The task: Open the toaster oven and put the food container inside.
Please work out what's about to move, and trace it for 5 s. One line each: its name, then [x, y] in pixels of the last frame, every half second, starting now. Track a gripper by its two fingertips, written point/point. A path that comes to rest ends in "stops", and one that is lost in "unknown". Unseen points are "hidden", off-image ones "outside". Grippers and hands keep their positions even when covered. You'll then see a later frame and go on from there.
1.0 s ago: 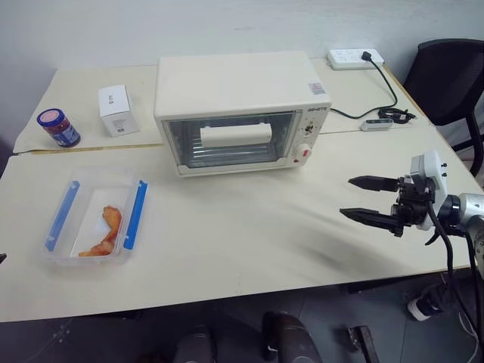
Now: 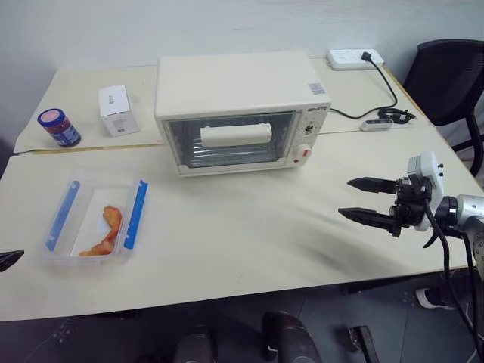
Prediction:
glass toaster oven door with white handle: [232, 141] [232, 141] [232, 141] [234, 157] [237, 170] [243, 185] [249, 197] stops
clear food container with blue clips: [97, 217] [97, 217] [97, 217] [97, 217] [100, 215] [105, 211] [112, 207] [105, 210] [110, 209] [113, 210] [113, 215]
left gripper: [0, 208]/[25, 250] [83, 158]/[96, 198] [135, 131]/[145, 172] [153, 106]/[166, 132] [182, 132]/[188, 145] [197, 173]/[201, 182] [210, 201]/[213, 206] [130, 194]/[160, 208] [71, 253]/[104, 236] [82, 239]/[91, 240] [94, 244]/[101, 246]
right gripper: [346, 183]/[337, 210] [317, 145]/[304, 170] [276, 133]/[261, 157] [258, 160]/[251, 191] [271, 169]/[264, 204] [298, 174]/[288, 212] [320, 175]/[309, 215] [297, 172]/[298, 211] [287, 176]/[290, 215] [295, 172]/[296, 213] [299, 175]/[298, 214]

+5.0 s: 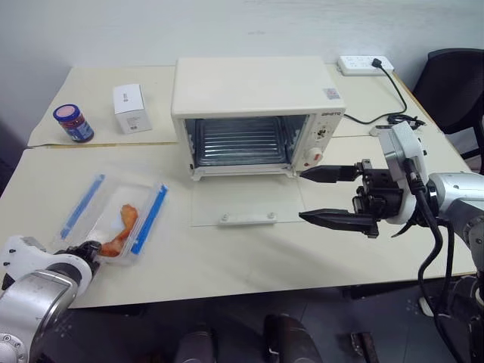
clear food container with blue clips: [113, 215] [96, 201] [174, 203] [229, 194] [237, 195] [239, 197] [239, 196] [241, 188] [244, 171] [248, 146] [245, 142]
left gripper: [94, 244]/[101, 246] [67, 230]/[73, 232] [135, 194]/[139, 197] [186, 180]/[189, 183] [194, 169]/[198, 173] [169, 164]/[173, 168] [190, 224]/[192, 228] [205, 214]/[208, 218] [212, 198]/[215, 202] [208, 176]/[211, 188] [182, 164]/[185, 189]
right gripper: [299, 175]/[298, 214] [309, 174]/[306, 213] [319, 180]/[314, 216] [327, 181]/[317, 216] [334, 193]/[323, 222] [309, 224]/[306, 237] [283, 247]/[280, 250] [285, 258]/[283, 261] [273, 214]/[271, 217] [279, 187]/[278, 190] [289, 201]/[287, 204]

